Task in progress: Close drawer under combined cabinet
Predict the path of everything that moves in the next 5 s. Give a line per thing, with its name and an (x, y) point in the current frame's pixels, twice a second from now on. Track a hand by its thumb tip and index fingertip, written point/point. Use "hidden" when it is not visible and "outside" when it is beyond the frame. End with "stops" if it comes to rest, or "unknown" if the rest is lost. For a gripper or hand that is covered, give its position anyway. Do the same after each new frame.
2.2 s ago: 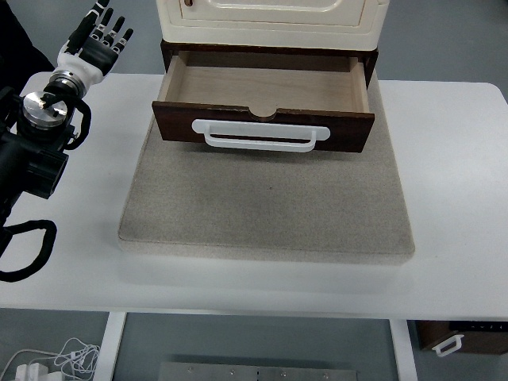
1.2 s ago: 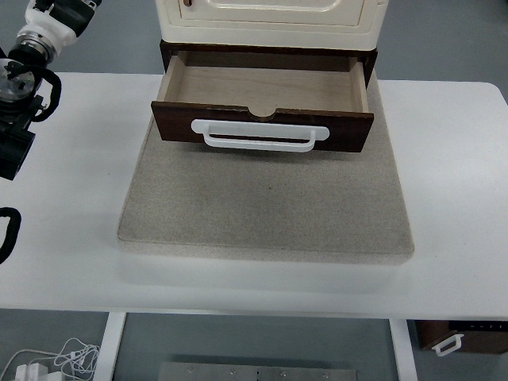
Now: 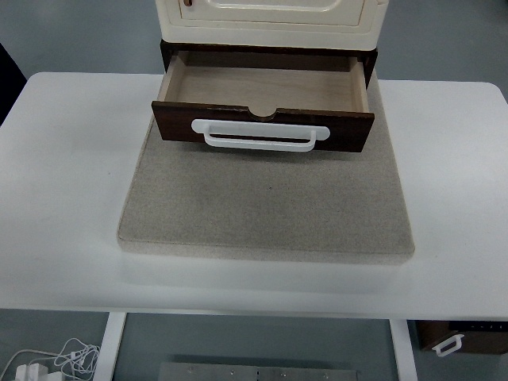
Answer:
dark wooden drawer with white handle: (264, 106) (264, 106) (264, 106) (264, 106) (264, 106) (264, 106) (264, 106) (264, 105) (264, 100) (263, 95) (264, 93)
black and white five-fingered robot hand: outside outside (222, 202)/(288, 138) (233, 197)/(294, 137) (245, 191)/(300, 136) (235, 183)/(289, 129) (226, 184)/(277, 131) (226, 182)/(273, 131) (229, 171)/(271, 121) (226, 158)/(264, 111) (229, 154)/(266, 108)

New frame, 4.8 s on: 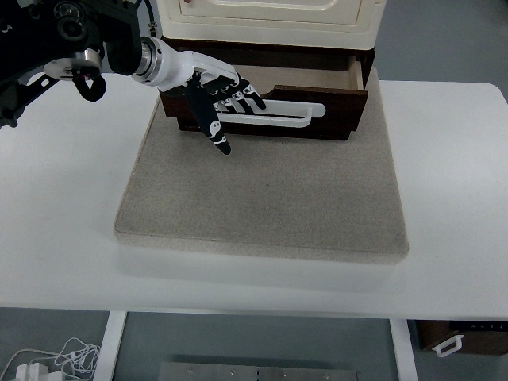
dark wooden drawer with white handle: (264, 93) (264, 92) (264, 90) (264, 88) (265, 86) (266, 83) stops
black and white five-fingered robot hand: (228, 153)/(264, 108) (232, 154)/(268, 108) (251, 159)/(292, 110) (245, 151)/(286, 104) (241, 140)/(278, 91) (232, 126)/(265, 76) (234, 120)/(264, 70) (256, 111)/(294, 58) outside outside outside

